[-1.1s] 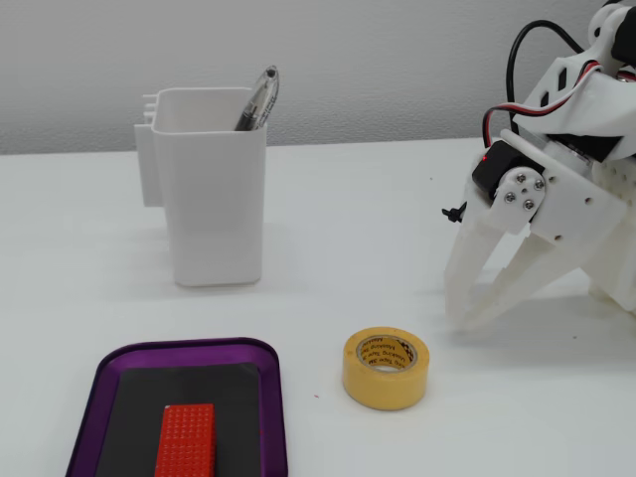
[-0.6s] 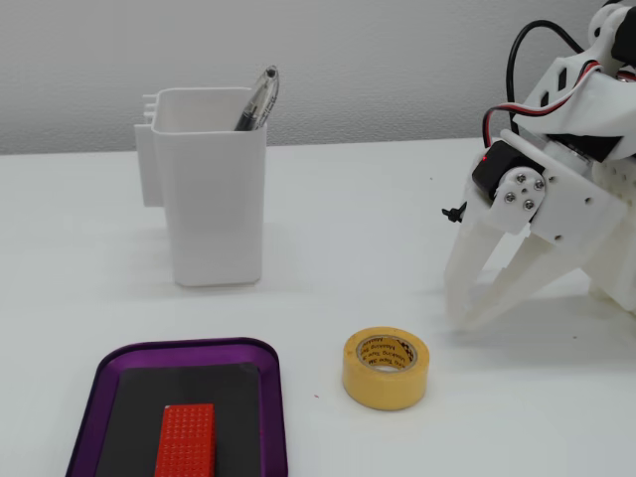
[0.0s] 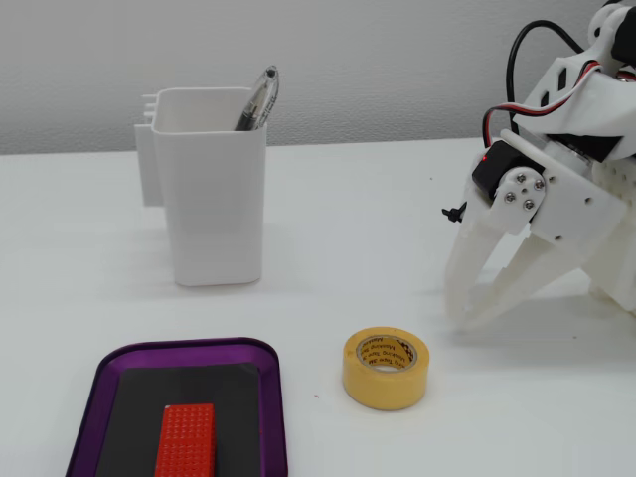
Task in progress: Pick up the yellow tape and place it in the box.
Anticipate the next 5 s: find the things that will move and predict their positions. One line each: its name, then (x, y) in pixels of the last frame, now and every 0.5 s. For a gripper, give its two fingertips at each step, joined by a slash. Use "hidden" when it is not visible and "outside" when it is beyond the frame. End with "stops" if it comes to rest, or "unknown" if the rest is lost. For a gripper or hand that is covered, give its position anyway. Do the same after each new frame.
gripper: (473, 275)/(472, 275) (473, 275)/(472, 275) (473, 275)/(472, 275) (473, 275)/(472, 275) (473, 275)/(472, 275) (473, 275)/(472, 275) (473, 275)/(472, 275) (473, 275)/(472, 275) (473, 275)/(472, 275) (432, 219)/(432, 218) (443, 236)/(426, 220)

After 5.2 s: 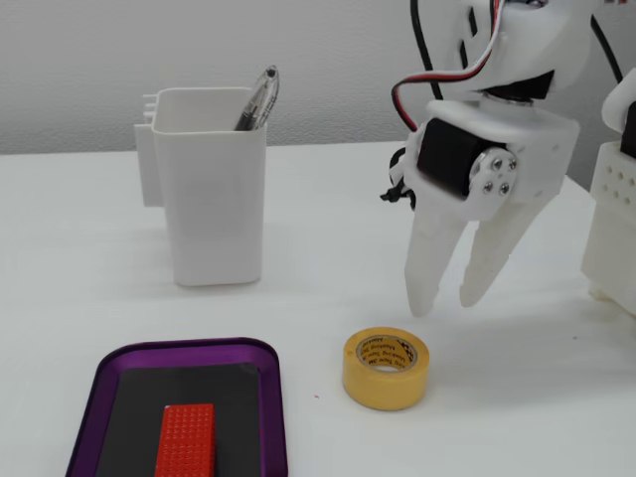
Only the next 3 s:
yellow tape roll: (386, 368) (386, 368) (386, 368) (386, 368) (384, 357) (328, 318) (246, 286)
gripper: (450, 272)/(430, 256) (439, 295)/(418, 277) (416, 296)/(396, 277) (429, 316)/(409, 298) (428, 338)/(425, 335) (341, 234)/(341, 233) (266, 297)/(265, 296)

